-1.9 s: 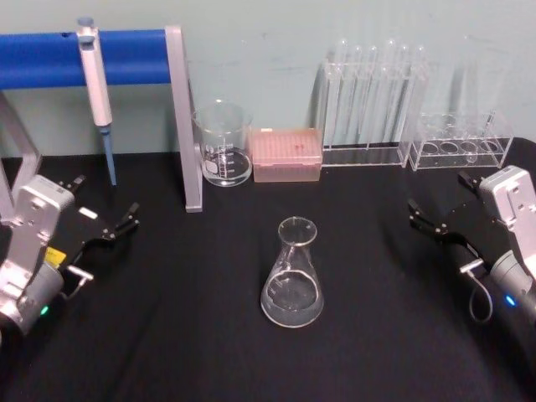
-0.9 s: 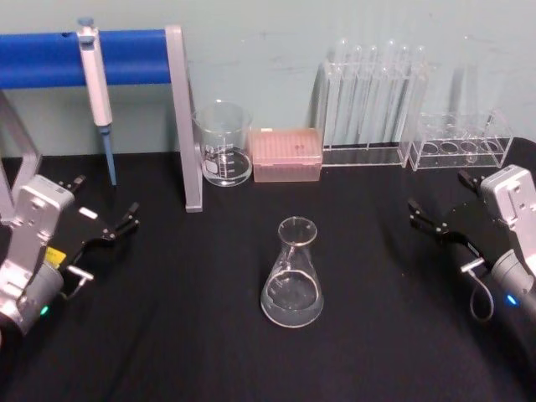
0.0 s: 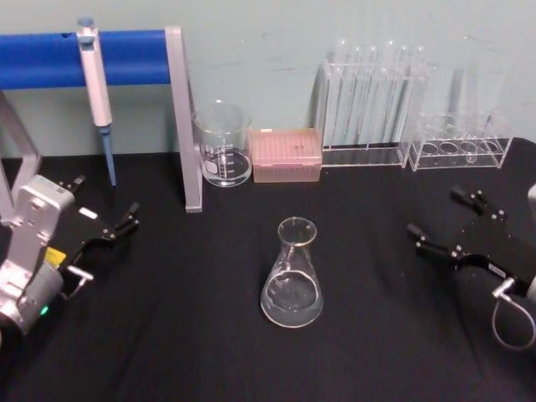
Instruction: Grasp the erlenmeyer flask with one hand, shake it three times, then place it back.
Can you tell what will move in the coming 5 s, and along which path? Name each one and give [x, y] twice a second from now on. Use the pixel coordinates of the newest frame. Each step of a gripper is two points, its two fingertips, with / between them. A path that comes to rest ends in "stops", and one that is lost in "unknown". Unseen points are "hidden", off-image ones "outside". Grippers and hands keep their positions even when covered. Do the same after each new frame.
robot's right gripper: [415, 231]/[456, 196] [379, 261]/[409, 214] [340, 266]/[362, 217] [310, 269]/[328, 223] [293, 265]/[309, 220] [279, 264]/[295, 220] stops

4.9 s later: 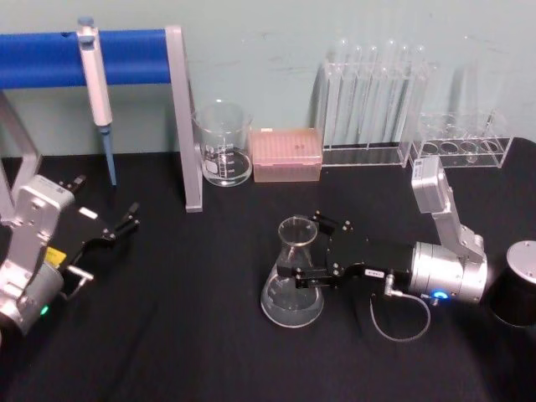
glass erlenmeyer flask: [293, 276] [293, 276] [294, 275] [296, 265] [313, 217] [338, 187] [341, 178] [281, 213] [237, 241] [284, 224] [375, 187]
robot's right gripper: [281, 265]/[297, 221] [282, 259]/[294, 227] [285, 252]/[292, 232] [287, 248]/[295, 228] [308, 188]/[321, 171] [349, 142]/[369, 132] [347, 145]/[368, 135] [276, 180]/[292, 161] [220, 221]/[231, 197] [244, 199]/[257, 178] [373, 156]/[394, 145]

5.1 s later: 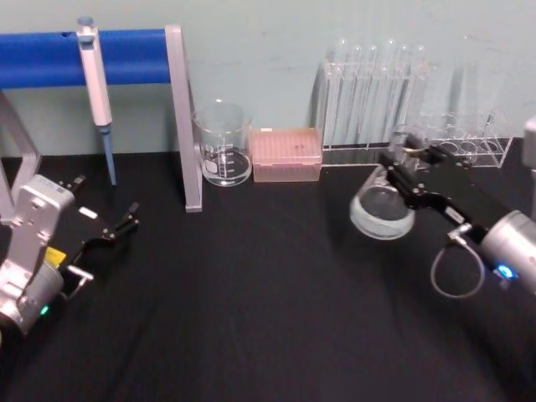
glass erlenmeyer flask: [390, 187] [371, 195] [272, 234] [282, 220] [305, 207] [348, 195] [340, 200] [298, 216] [280, 224] [283, 230] [286, 244]
robot's right gripper: [389, 155]/[410, 145] [368, 163]/[388, 150] [263, 207]/[278, 187] [245, 215]/[258, 193] [332, 163]/[350, 148] [396, 155]/[416, 144] [337, 168]/[355, 154] [275, 194]/[289, 175] [272, 197]/[285, 178] [274, 202]/[288, 183] [277, 218]/[290, 199]

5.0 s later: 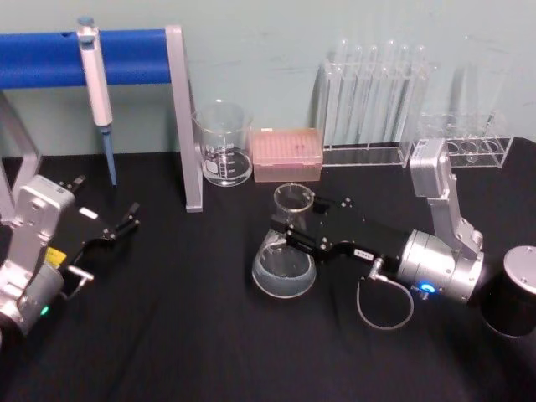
glass erlenmeyer flask: [286, 245] [286, 254] [288, 260] stops
robot's right gripper: [278, 219]/[290, 201] [278, 229]/[290, 211] [278, 235]/[290, 218] [280, 238]/[291, 221] [279, 239]/[290, 222] [280, 239]/[291, 222] [279, 243]/[292, 223] [274, 251]/[298, 214] [274, 251]/[298, 213] [280, 255]/[304, 217] [313, 281]/[337, 246]

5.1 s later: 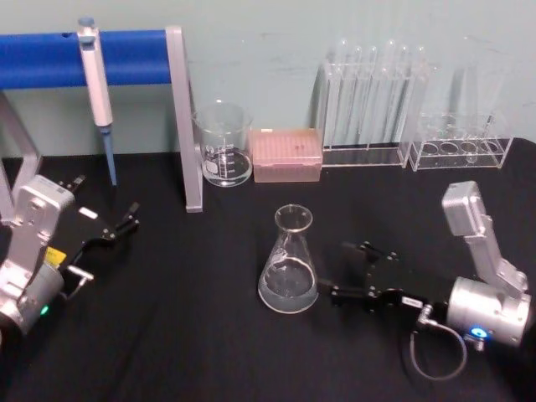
robot's right gripper: [319, 283]/[343, 249] [365, 223]/[400, 197] [380, 155]/[425, 137] [381, 195]/[425, 182] [376, 208]/[420, 196] stops

